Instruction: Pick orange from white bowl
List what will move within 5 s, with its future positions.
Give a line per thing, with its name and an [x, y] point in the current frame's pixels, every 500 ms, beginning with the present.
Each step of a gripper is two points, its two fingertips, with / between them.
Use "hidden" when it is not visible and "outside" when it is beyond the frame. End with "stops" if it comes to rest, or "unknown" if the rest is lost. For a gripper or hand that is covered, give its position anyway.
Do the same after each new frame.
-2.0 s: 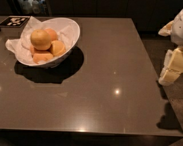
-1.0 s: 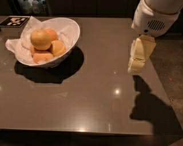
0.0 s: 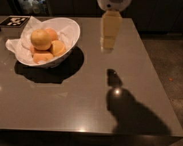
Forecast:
robot gripper: [107, 51]/[107, 10] [99, 47]/[100, 7] [90, 42]/[91, 4] [80, 38]/[82, 2] [71, 33]/[73, 0] [58, 36]/[61, 1] [50, 39]/[53, 6] [45, 41]/[48, 12] [46, 42]/[48, 15] [47, 43]/[48, 19] [47, 44]/[47, 21]

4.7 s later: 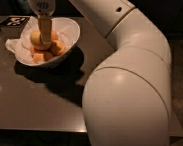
large orange: [41, 40] [41, 40] [41, 40] [41, 40] [41, 40] [40, 39] [40, 39] [39, 36] [36, 31] [34, 28] [37, 36]
robot gripper: [47, 43]/[47, 20] [47, 45]/[46, 22] [46, 46]/[45, 25] [47, 46]/[45, 26] [46, 48]/[43, 29] [44, 48]/[42, 31] [43, 47]/[41, 33] [42, 46]/[40, 30] [39, 41]/[39, 25] [38, 40]/[38, 22] [41, 50]/[41, 30]

